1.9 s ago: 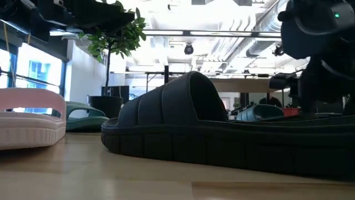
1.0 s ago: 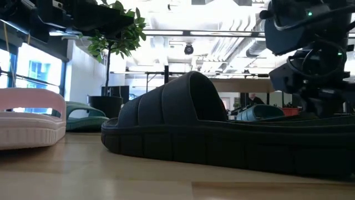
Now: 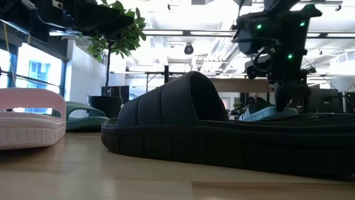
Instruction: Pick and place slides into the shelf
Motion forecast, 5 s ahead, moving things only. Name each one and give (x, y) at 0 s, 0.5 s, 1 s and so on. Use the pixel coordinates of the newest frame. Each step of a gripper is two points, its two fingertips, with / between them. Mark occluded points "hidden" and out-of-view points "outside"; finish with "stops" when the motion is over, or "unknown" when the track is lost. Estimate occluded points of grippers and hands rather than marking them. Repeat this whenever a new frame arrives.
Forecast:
robot's left gripper: (134, 16)/(123, 10) (134, 16)/(123, 10) (136, 19)/(126, 13) (136, 19)/(126, 13) (136, 19)/(126, 13) (134, 22)/(124, 17) stops
robot's right gripper: (280, 109)/(280, 109) (281, 112)/(281, 112) (292, 114)/(292, 114) (296, 116)/(295, 114) (293, 115)/(292, 111) (301, 113)/(297, 109) (324, 101)/(324, 101) (297, 116)/(297, 116) (289, 128)/(289, 128) (294, 127)/(294, 127) (285, 127)/(285, 127)

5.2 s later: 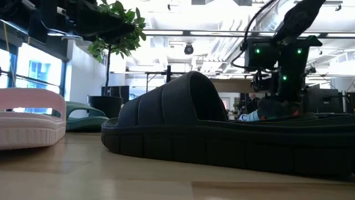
teal slide sandal: (75, 118) (75, 118) (75, 118) (75, 118) (75, 118) (75, 118) (78, 115) (80, 113) (90, 94) (112, 55) (133, 42)
robot's left gripper: (135, 25)/(125, 20) (125, 27)/(110, 20) (107, 73)/(105, 70) (55, 80)/(56, 80) (70, 96)/(74, 93) (70, 109)/(74, 104) (76, 109)/(77, 105) (79, 101)/(79, 101) (82, 73)/(82, 73) (104, 32)/(104, 32) (126, 17)/(126, 17)
robot's right gripper: (280, 127)/(280, 127) (244, 102)/(244, 102) (232, 93)/(232, 93) (233, 94)/(233, 94) (233, 94)/(233, 94) (233, 94)/(233, 94) (233, 94)/(233, 94) (233, 94)/(233, 94) (233, 94)/(233, 94) (214, 53)/(214, 53) (229, 12)/(229, 12)

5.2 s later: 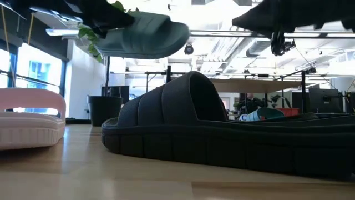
teal slide sandal: (142, 37) (161, 37) (175, 38) (174, 36) (164, 37) (165, 41) (174, 53) (190, 55) (211, 22) (219, 8) (214, 11)
robot's left gripper: (137, 17)/(137, 17) (164, 19)/(164, 19) (172, 19)/(172, 19) (172, 16)/(172, 16) (172, 16)/(172, 16) (173, 18)/(173, 17) (163, 38)/(157, 38) (148, 16)/(141, 19) (133, 3)/(125, 18) (149, 26)/(140, 46) (162, 21)/(152, 45)
robot's right gripper: (232, 22)/(232, 22) (223, 26)/(225, 38) (221, 23)/(223, 39) (220, 31)/(221, 43) (210, 36)/(210, 38) (212, 42)/(212, 42) (220, 46)/(220, 46) (232, 28)/(232, 28) outside outside outside

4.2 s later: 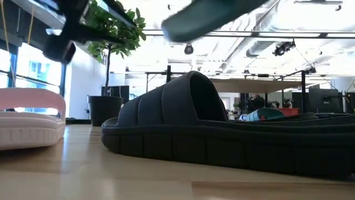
teal slide sandal: (222, 7) (217, 10) (212, 13) (207, 14) (203, 8) (202, 7) (198, 7) (206, 25) (227, 55) (247, 84) (245, 108)
robot's left gripper: (137, 24)/(129, 40) (154, 21)/(145, 43) (163, 19)/(154, 44) (167, 25)/(157, 49) (174, 24)/(166, 47) (174, 27)/(172, 33) (169, 15)/(167, 22) (180, 6)/(179, 11) (237, 15)/(237, 19) (256, 63)/(257, 66) (255, 89)/(256, 92)
robot's right gripper: outside outside outside outside outside outside outside/(250, 4) (267, 16)/(269, 22) (298, 12)/(299, 17) outside/(310, 4) (335, 6)/(329, 12)

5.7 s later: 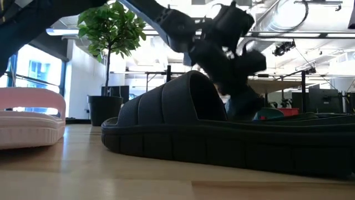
teal slide sandal: (242, 114) (248, 117) (252, 117) (254, 117) (255, 117) (256, 117) stops
robot's left gripper: (249, 101)/(250, 103) (256, 108)/(258, 110) (265, 107)/(267, 110) (267, 107)/(269, 110) (268, 109)/(269, 112) (269, 109)/(270, 112) (270, 110)/(271, 113) (270, 110)/(272, 113) (266, 109)/(269, 116) (262, 106)/(265, 116) (247, 98)/(246, 104)
robot's right gripper: outside (306, 96)/(301, 88) (279, 102)/(276, 93) (266, 102)/(263, 93) (269, 110)/(264, 102) (276, 114)/(271, 105) (272, 113)/(267, 105) (269, 111)/(267, 108) (266, 107)/(266, 107) (270, 111)/(270, 111) (283, 108)/(283, 108)

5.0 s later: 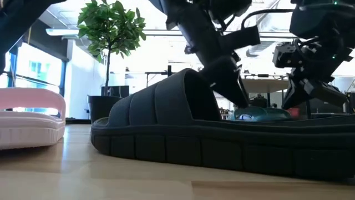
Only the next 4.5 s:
teal slide sandal: (259, 117) (259, 117) (259, 117) (259, 117) (259, 117) (259, 117) (246, 117) stops
robot's left gripper: (247, 98)/(246, 104) (231, 105)/(228, 109) (228, 97)/(227, 99) (222, 84)/(222, 85) (189, 82)/(189, 82) (186, 72)/(186, 72) (180, 72)/(180, 72) (176, 73)/(175, 74) (174, 71)/(173, 72) (143, 71)/(142, 71)
robot's right gripper: (283, 108)/(283, 108) (285, 112)/(285, 112) (287, 89)/(287, 89) (292, 81)/(292, 81) (287, 103)/(287, 103) (274, 124)/(274, 124) (269, 126)/(269, 126) (248, 117)/(248, 117) (253, 121)/(253, 121) (247, 118)/(247, 118)

